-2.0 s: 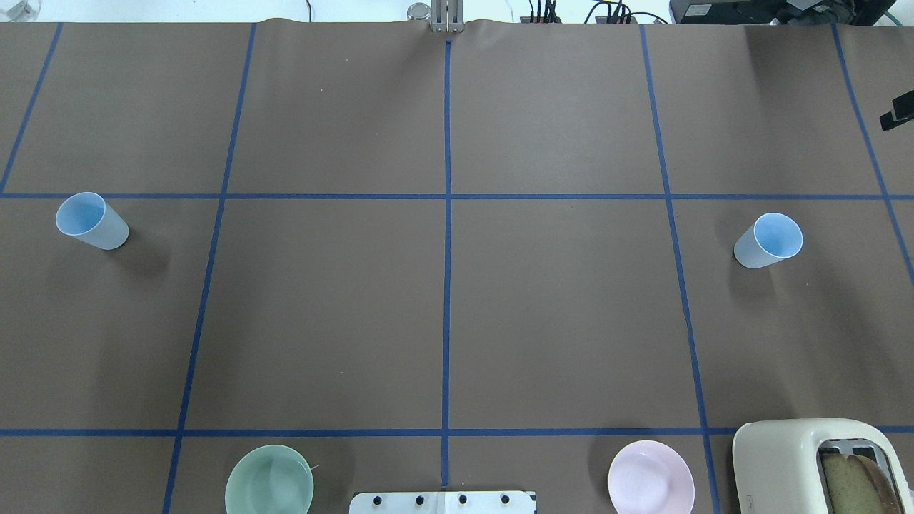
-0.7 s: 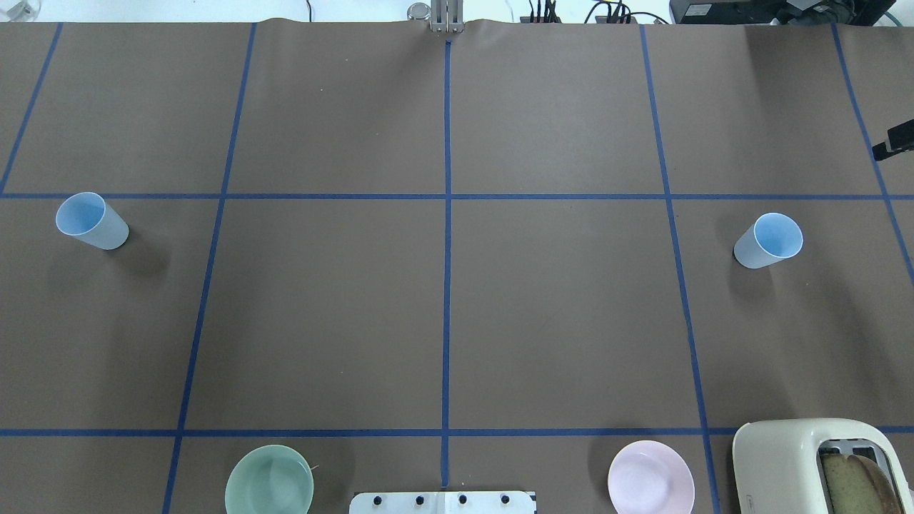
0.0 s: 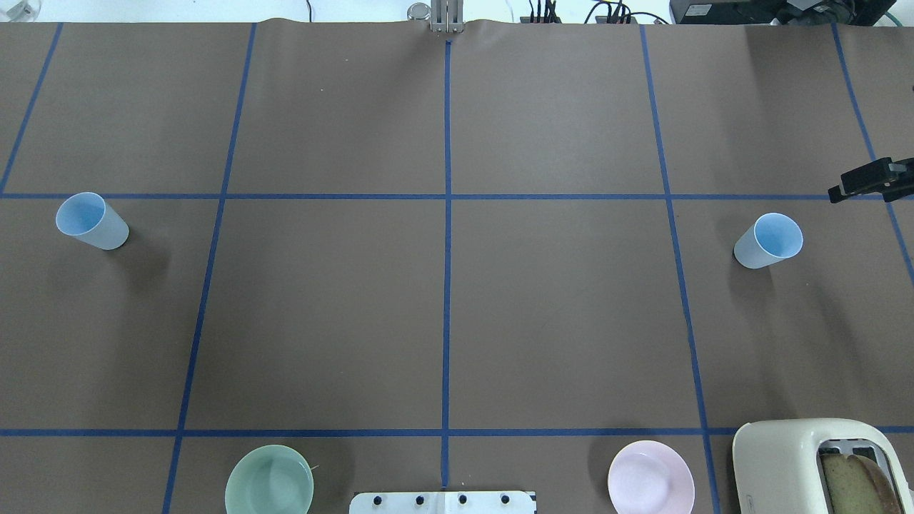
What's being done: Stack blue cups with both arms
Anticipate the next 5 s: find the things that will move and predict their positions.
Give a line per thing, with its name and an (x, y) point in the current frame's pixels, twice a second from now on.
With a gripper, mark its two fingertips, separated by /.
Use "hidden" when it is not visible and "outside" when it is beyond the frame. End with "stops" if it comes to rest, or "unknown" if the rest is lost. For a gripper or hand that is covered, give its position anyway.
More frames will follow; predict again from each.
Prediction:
robot's left gripper: outside outside/(39, 156) (6, 166)/(54, 175) (16, 176)/(64, 184) (22, 184)/(69, 191) (32, 189)/(78, 198) (31, 195)/(78, 204) (32, 202)/(78, 211) (41, 206)/(78, 212) (63, 212)/(75, 215) (79, 213)/(80, 213)

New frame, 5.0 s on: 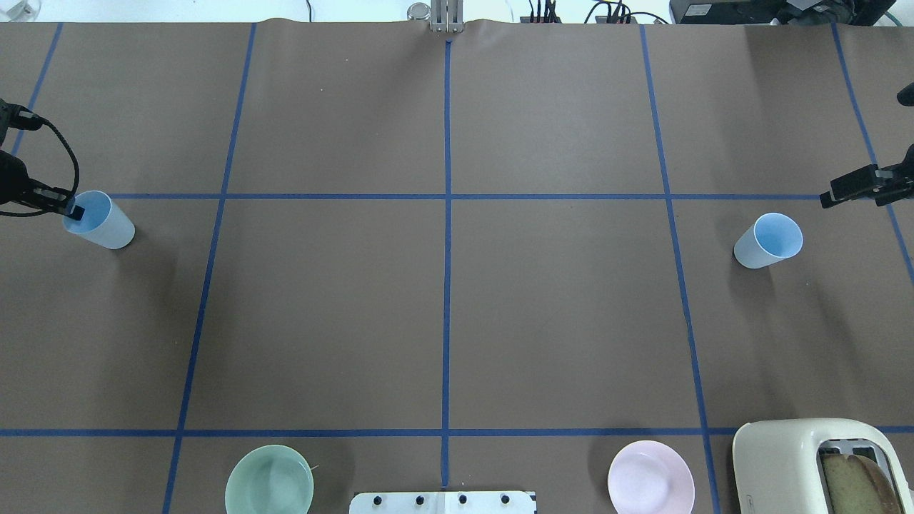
light blue cup: (99, 218) (136, 193) (208, 177) (275, 188) (321, 204) (357, 216) (362, 217) (375, 226) (394, 242) (419, 264) (437, 280)
light blue cup: (768, 240) (768, 240) (768, 240) (768, 240) (768, 240) (768, 240) (768, 240) (764, 237) (751, 222) (726, 185) (709, 160)
robot's left gripper: (78, 213)/(79, 213) (110, 192)/(112, 192) (186, 178)/(187, 178) (251, 190)/(253, 190) (298, 208)/(300, 207) (336, 221)/(338, 220) (339, 221)/(341, 221) (344, 225)/(345, 224) (373, 250)/(374, 250) (400, 273)/(402, 272) (418, 285)/(419, 284)
robot's right gripper: (824, 202)/(875, 200) (817, 211)/(869, 207) (794, 226)/(845, 220) (784, 228)/(834, 222) (779, 232)/(829, 225) (778, 234)/(827, 227) (772, 241)/(817, 235) (784, 242)/(791, 241) (767, 224)/(769, 223) (744, 184)/(746, 184) (727, 158)/(729, 158)

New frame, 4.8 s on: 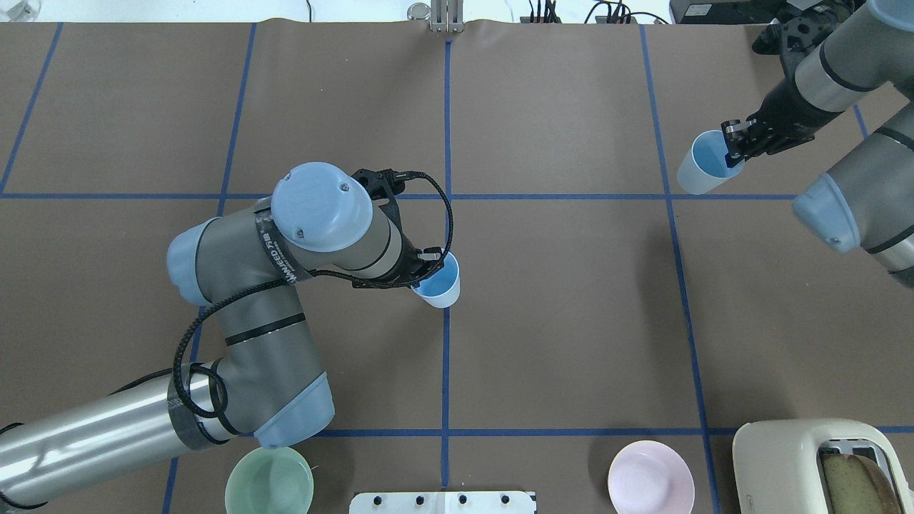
light blue cup: (710, 161) (708, 159) (706, 156) (706, 156) (704, 151) (651, 161) (580, 175) (524, 197) (489, 220) (468, 243) (453, 261)
robot's left gripper: (413, 281)/(414, 281) (420, 289)/(421, 288) (422, 293)/(423, 293) (415, 295)/(430, 292) (397, 292)/(448, 283) (338, 245)/(396, 239) (229, 184)/(286, 185) (121, 159)/(177, 165) (55, 151)/(111, 157) (24, 143)/(79, 148) (21, 142)/(77, 147)
robot's right gripper: (729, 163)/(731, 163) (726, 156)/(728, 156) (725, 157)/(727, 157) (725, 157)/(727, 157) (724, 154)/(726, 154) (700, 152)/(702, 153) (599, 183)/(601, 183) (539, 206)/(542, 207) (503, 234)/(505, 235) (481, 261)/(483, 262) (475, 270)/(477, 271)

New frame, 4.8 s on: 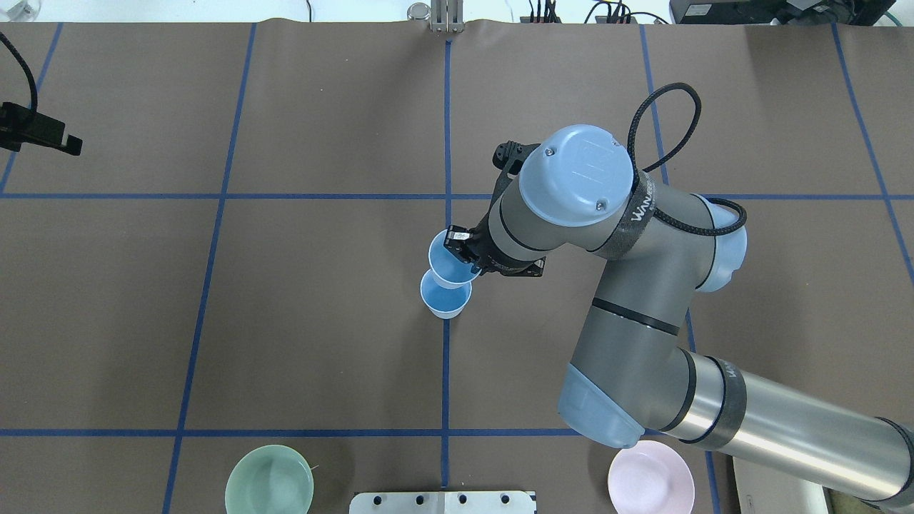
light blue cup: (454, 258) (451, 267) (447, 276) (448, 274) (450, 273) (448, 276) (447, 279) (444, 290) stops
robot's left gripper: (22, 143)/(77, 148) (21, 142)/(77, 147) (21, 142)/(77, 147) (21, 143)/(77, 148) (22, 144)/(77, 148) (22, 144)/(77, 148) (22, 144)/(78, 148) (23, 144)/(78, 148) (23, 143)/(78, 147) outside/(44, 146) outside
robot's right gripper: (477, 268)/(479, 268) (470, 277)/(472, 277) (470, 284)/(472, 284) (470, 285)/(472, 285) (472, 281)/(474, 282) (473, 281)/(475, 282) (470, 286)/(473, 287) (446, 289)/(487, 300) (456, 257)/(515, 270) (563, 176)/(621, 182) (705, 137)/(762, 134)

